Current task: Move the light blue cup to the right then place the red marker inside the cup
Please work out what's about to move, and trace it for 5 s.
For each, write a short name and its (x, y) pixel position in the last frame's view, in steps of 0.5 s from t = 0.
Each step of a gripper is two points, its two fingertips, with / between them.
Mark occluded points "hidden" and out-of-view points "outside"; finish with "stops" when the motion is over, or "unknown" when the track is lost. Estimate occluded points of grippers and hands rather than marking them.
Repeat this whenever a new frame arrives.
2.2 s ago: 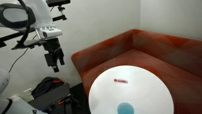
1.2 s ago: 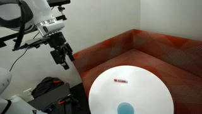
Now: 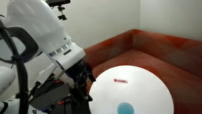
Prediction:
light blue cup: (126, 110) (126, 110) (126, 110) (126, 110) (126, 110) (126, 110) (126, 110) (126, 110) (128, 109) (134, 103) (139, 96)
gripper: (91, 99)/(94, 82) (106, 107)/(107, 88) (114, 106)/(114, 88) (114, 106)/(114, 88) (117, 104)/(119, 87) (120, 111)/(123, 94) (125, 109)/(127, 94) (128, 112)/(130, 98) (131, 108)/(131, 103) (134, 104)/(134, 103) (139, 90)/(139, 89)

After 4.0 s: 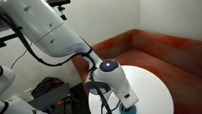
light blue cup: (128, 109) (134, 103) (139, 96) (140, 89) (141, 81) (141, 85) (142, 88) (143, 90) stops
gripper: (131, 108)/(131, 103) (134, 104)/(134, 103) (139, 90)/(139, 89) (140, 78)/(139, 78) (139, 77)/(138, 77) (139, 82)/(138, 81) (140, 83)/(139, 83) (142, 85)/(139, 81) (144, 85)/(137, 77) (138, 83)/(132, 74) (126, 76)/(123, 67)

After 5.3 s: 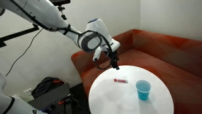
red marker: (121, 81) (121, 81) (121, 81) (121, 81) (121, 81) (121, 81) (121, 81) (121, 81) (121, 80) (120, 76) (118, 71)
gripper: (119, 69)/(118, 60) (107, 65)/(111, 58) (106, 68)/(109, 61) (109, 71)/(112, 64) (114, 74)/(116, 67) (118, 77)/(120, 69) (120, 79)/(122, 72) (120, 81)/(122, 74) (121, 81)/(122, 78) (122, 80)/(122, 78) (119, 73)/(119, 71)

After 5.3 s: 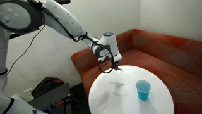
red marker: (117, 69) (112, 66) (113, 73) (119, 77) (122, 79) (131, 83) (140, 84) (145, 82) (147, 82) (147, 82) (148, 84)
gripper: (117, 70)/(117, 68) (111, 66)/(111, 64) (113, 74)/(114, 73) (120, 79)/(121, 78) (121, 80)/(123, 78) (130, 86)/(132, 84) (140, 87)/(143, 85) (145, 85)/(148, 82) (148, 83)/(150, 81) (147, 84)/(149, 82) (148, 85)/(150, 83)

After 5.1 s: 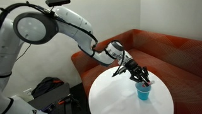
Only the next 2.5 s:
red marker: (148, 84) (147, 87) (144, 88) (141, 88) stops
gripper: (148, 86)/(150, 84) (146, 88)/(148, 87) (143, 90)/(150, 85) (141, 89)/(151, 81) (140, 85)/(151, 76) (142, 75)/(155, 65)

